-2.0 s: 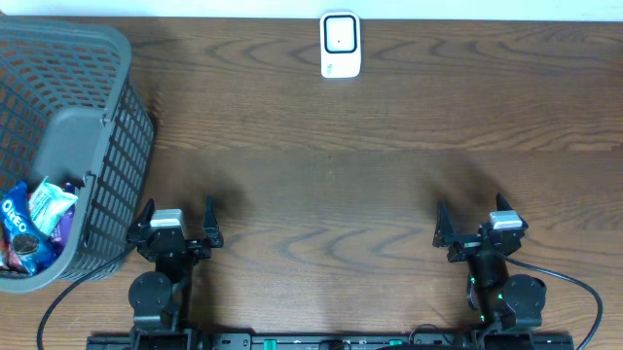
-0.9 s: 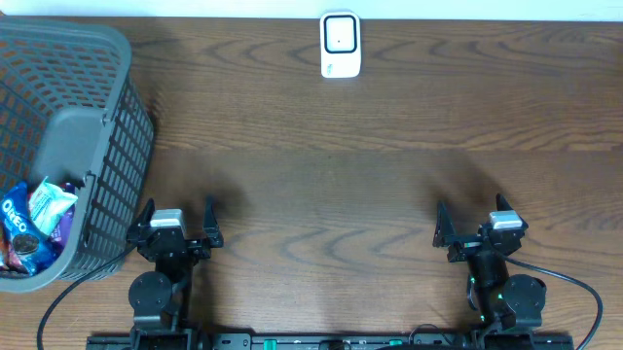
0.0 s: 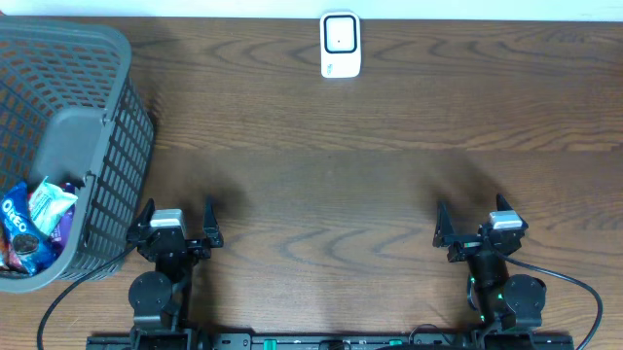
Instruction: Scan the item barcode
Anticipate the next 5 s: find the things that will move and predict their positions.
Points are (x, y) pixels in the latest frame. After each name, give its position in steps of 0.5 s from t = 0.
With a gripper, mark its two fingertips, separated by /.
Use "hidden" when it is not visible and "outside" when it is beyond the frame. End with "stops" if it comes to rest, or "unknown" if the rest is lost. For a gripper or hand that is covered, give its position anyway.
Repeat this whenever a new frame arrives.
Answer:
left gripper: (151, 199)/(209, 196) (151, 199)/(209, 196) (151, 199)/(209, 196) (170, 193)/(223, 199) (173, 171)/(217, 192) (108, 137)/(148, 164) (43, 102)/(80, 136) (8, 87)/(44, 120) (22, 121)/(59, 137) (36, 169)/(72, 170) (40, 189)/(71, 186)

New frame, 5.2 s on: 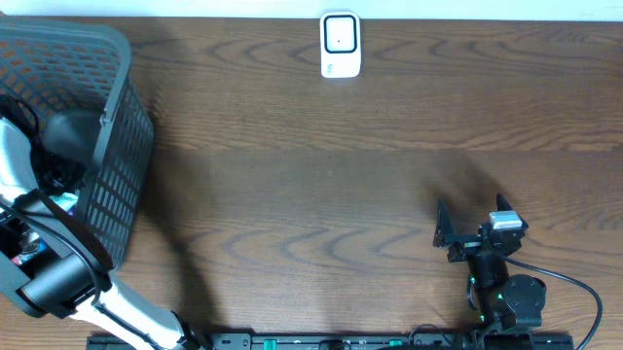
mint green wipes packet: (53, 207) hidden hidden (187, 42) (304, 80) (373, 123) (427, 157) stops
left gripper: (41, 196)/(70, 193) (29, 163)/(43, 163) (0, 97)/(8, 105) (179, 50)/(193, 60) (294, 75)/(300, 91) (360, 102)/(358, 122) (398, 103)/(395, 129) (201, 45)/(208, 80) (57, 86)/(86, 116) (41, 160)/(76, 164) (40, 191)/(69, 187)

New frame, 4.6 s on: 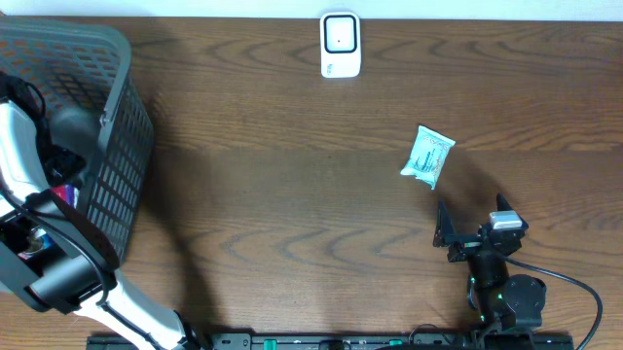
blue Oreo pack: (27, 227) hidden hidden (51, 196) (42, 53) (59, 50) (52, 133) (66, 167) (68, 170) stops
pink and purple packet: (47, 224) (47, 224) (47, 224) (54, 191) (81, 65) (92, 65) (63, 132) (74, 181) (77, 185) stops
left gripper: (43, 175)/(78, 173) (39, 194)/(66, 191) (35, 214)/(55, 208) (38, 190)/(55, 184) (54, 77)/(76, 88) (66, 71)/(89, 85) (46, 127)/(64, 132) (58, 167)/(76, 163) (60, 172)/(80, 167) (58, 172)/(82, 165) (51, 163)/(78, 154)

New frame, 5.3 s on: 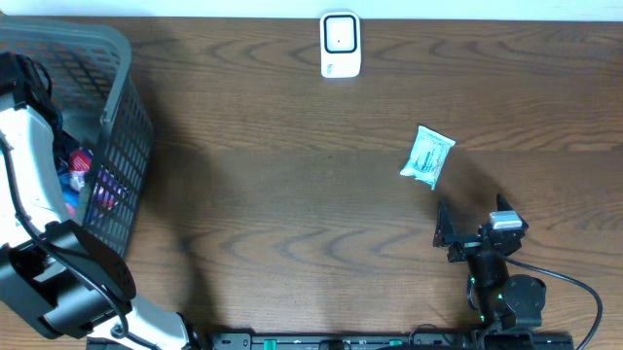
blue Oreo pack: (68, 177) (82, 193) (82, 193) (82, 193) (77, 191) (55, 171) (45, 80) (165, 76) (296, 102) (371, 137) (376, 144)
left gripper: (47, 157)/(76, 148) (47, 157)/(78, 150) (56, 177)/(86, 162) (62, 187)/(84, 174) (63, 186)/(79, 175) (50, 165)/(67, 155) (37, 83)/(55, 80) (157, 74)/(170, 79) (290, 94)/(297, 110) (364, 114)/(365, 140) (272, 76)/(274, 112)

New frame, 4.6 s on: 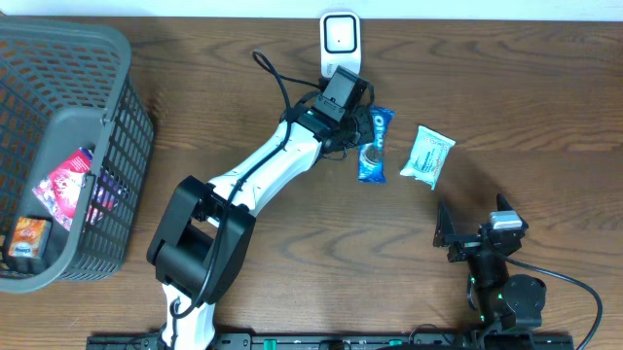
pink and purple packet: (80, 189) (80, 189) (80, 189) (80, 189) (80, 189) (80, 189) (93, 184) (168, 149) (243, 114) (308, 98) (332, 127)
left gripper: (369, 119)/(368, 146) (248, 66)/(251, 104) (122, 39)/(132, 80) (8, 107)/(33, 123) (36, 138)/(63, 144) (64, 169)/(93, 165) (92, 172)/(108, 170) (169, 138)/(180, 145) (247, 103)/(252, 121) (317, 86)/(317, 110) (343, 105)/(340, 133)

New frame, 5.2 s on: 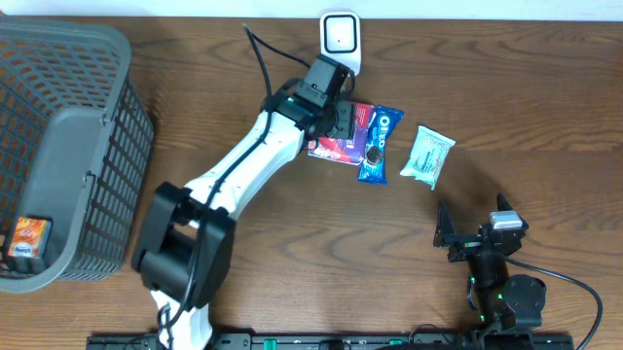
small orange pack: (29, 237) (29, 237) hidden hidden hidden (29, 237) (29, 237) hidden (265, 83) hidden hidden
left gripper: (350, 105)/(347, 138) (191, 37)/(199, 78) (90, 114)/(111, 136) (32, 184)/(62, 184) (25, 215)/(58, 208) (19, 231)/(50, 226) (18, 227)/(44, 225) (52, 142)/(72, 146) (226, 84)/(229, 107) (290, 100)/(286, 128) (313, 118)/(306, 152)

